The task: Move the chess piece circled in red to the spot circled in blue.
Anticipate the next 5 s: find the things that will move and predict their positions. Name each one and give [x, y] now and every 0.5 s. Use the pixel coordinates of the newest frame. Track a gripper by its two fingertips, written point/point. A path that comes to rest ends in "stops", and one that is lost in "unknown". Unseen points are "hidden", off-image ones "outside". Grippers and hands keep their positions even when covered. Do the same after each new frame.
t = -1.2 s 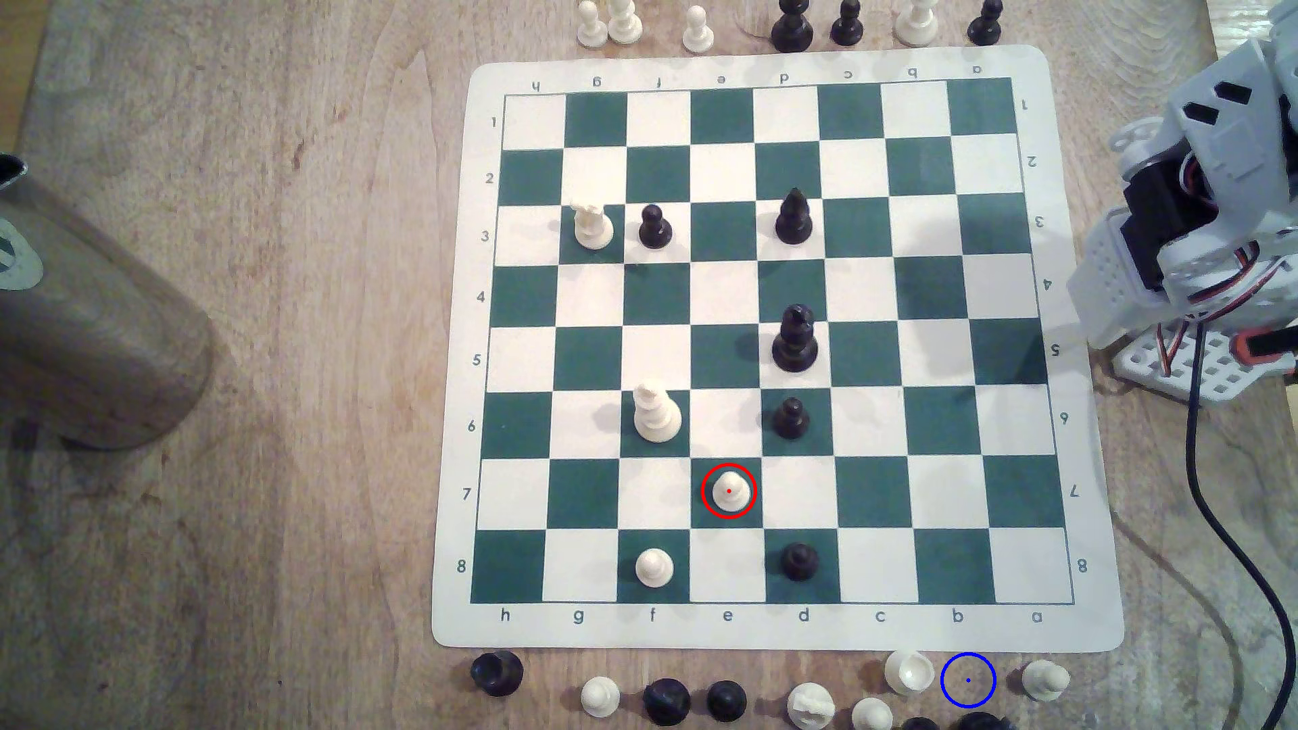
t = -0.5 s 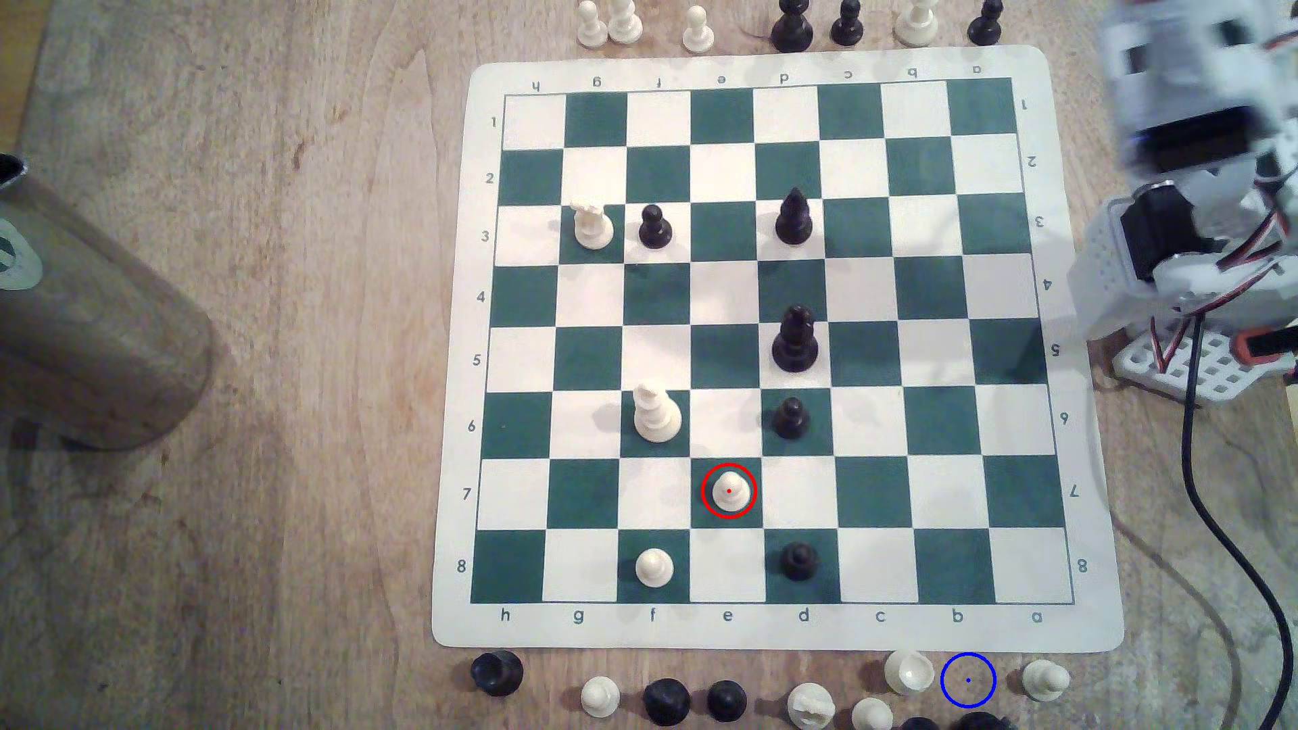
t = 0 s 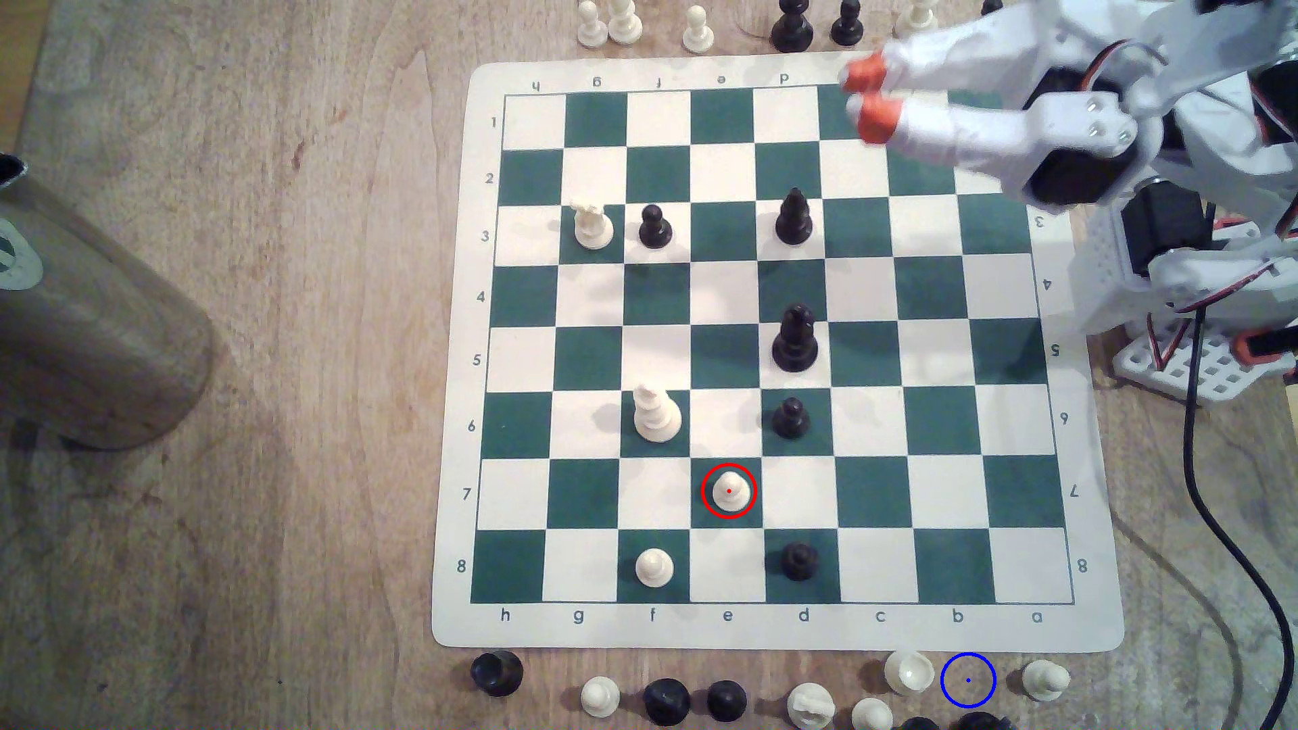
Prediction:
white pawn: [730, 491] [730, 491] [730, 491] [730, 491] [730, 491] [730, 491] [730, 491] [731, 491] [737, 491] [793, 521] [949, 641]
gripper: [825, 112]/[826, 122] [831, 274]/[849, 322] [812, 370]/[839, 421] [775, 431]/[799, 472] [740, 461]/[760, 498] [727, 474]/[744, 509] [708, 471]/[722, 502] [719, 483]/[730, 508] [718, 482]/[723, 493] [787, 502]/[794, 515] [937, 637]/[949, 647]

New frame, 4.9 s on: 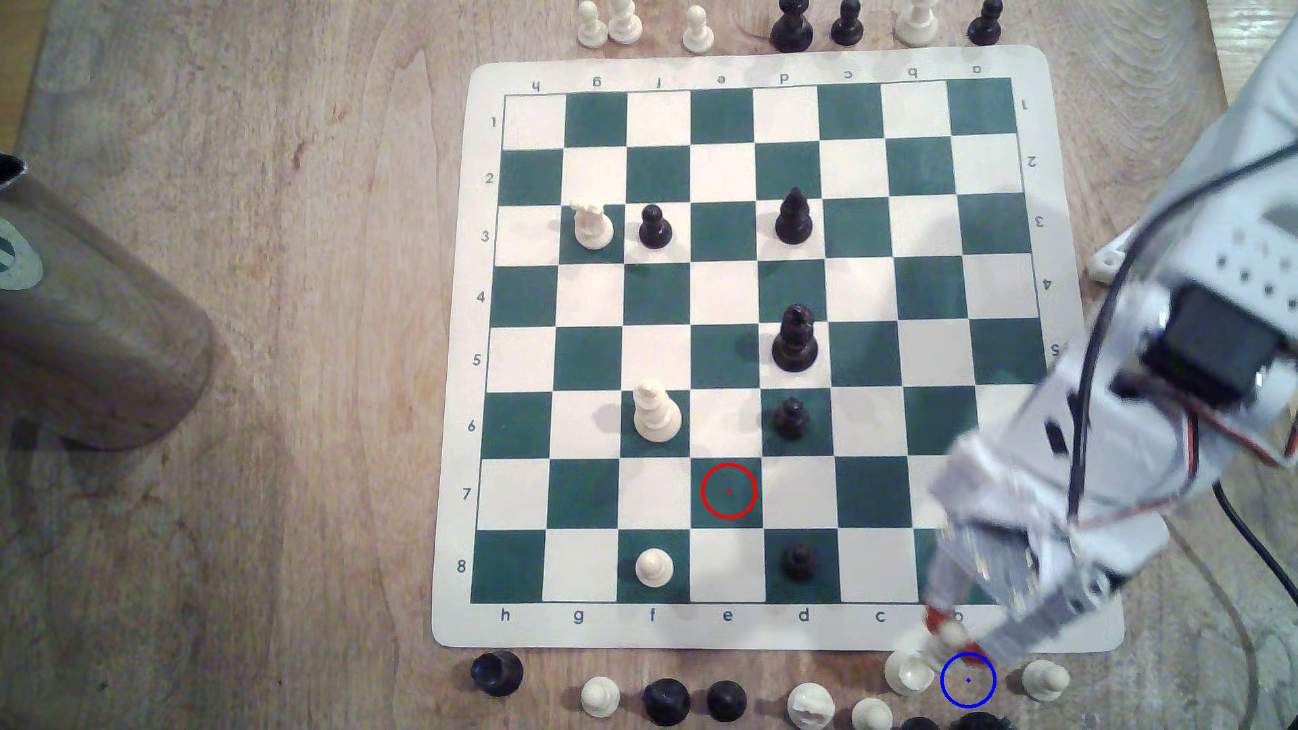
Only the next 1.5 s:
gripper: [926, 624]/[938, 634] [962, 657]/[974, 666] [959, 651]/[971, 659] [950, 668]/[962, 677]

